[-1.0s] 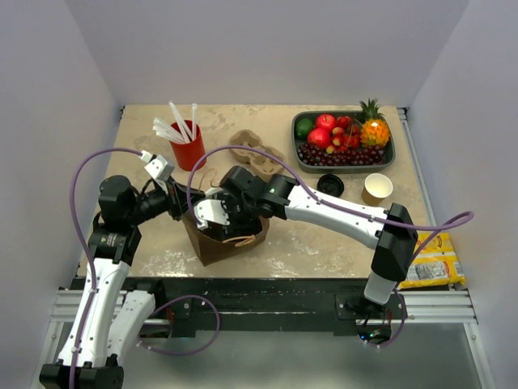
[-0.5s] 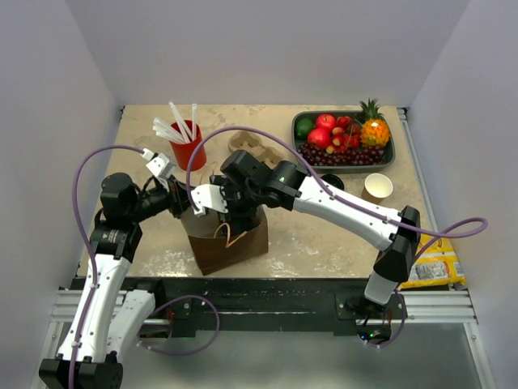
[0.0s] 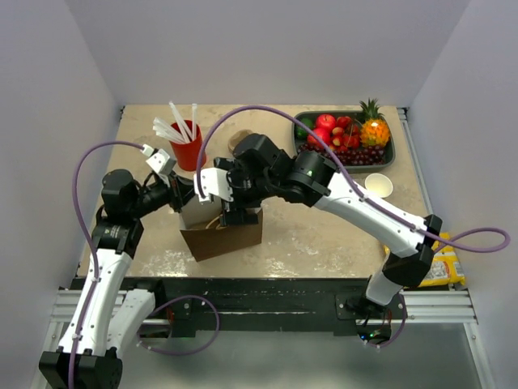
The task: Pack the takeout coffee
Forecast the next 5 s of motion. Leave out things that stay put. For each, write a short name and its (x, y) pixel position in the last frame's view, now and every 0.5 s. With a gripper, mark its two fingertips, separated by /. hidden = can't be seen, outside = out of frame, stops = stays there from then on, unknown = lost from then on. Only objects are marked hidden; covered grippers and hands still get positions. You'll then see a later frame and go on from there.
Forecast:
coffee cup with black lid: hidden hidden (229, 216) (225, 228) (226, 224) (230, 222) stops
white wrapped straw: (194, 130) (194, 130) (194, 130) (194, 130) (194, 130) (194, 130) (194, 130) (194, 130) (192, 128) (184, 120) (183, 131)
robot's left gripper: (203, 185)/(203, 185) (205, 181)/(205, 181) (203, 182)/(203, 182) (200, 199)/(200, 199) (203, 193)/(203, 193) (193, 160)/(203, 172) (175, 112)/(190, 120) (189, 100)/(202, 105) (197, 110)/(201, 111) (189, 85)/(189, 85) (180, 88)/(180, 88)
robot's right gripper: (231, 217)/(227, 180) (243, 163)/(256, 127) (263, 159)/(283, 133) (259, 165)/(278, 140) (252, 160)/(271, 137) (242, 146)/(259, 125) (241, 128)/(260, 109) (259, 108)/(279, 97) (262, 106)/(283, 96) (261, 109)/(281, 100) (274, 106)/(296, 93)

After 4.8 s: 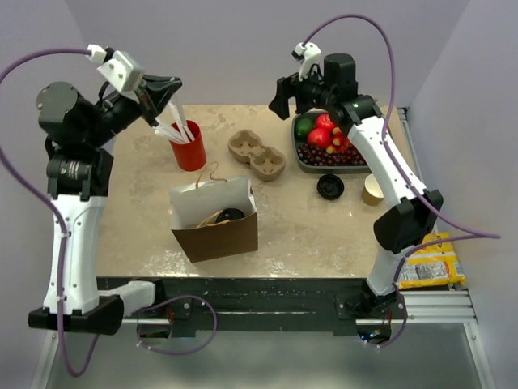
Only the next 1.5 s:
white wrapped straw: (180, 113) (188, 162) (188, 163) (193, 194)
robot's left gripper: (180, 79)/(180, 79) (189, 141)/(189, 141) (182, 123)/(182, 123) (194, 160)/(198, 164)
robot's right gripper: (270, 106)/(292, 94) (282, 120)/(305, 105) (283, 129)/(305, 115) (284, 130)/(307, 115)

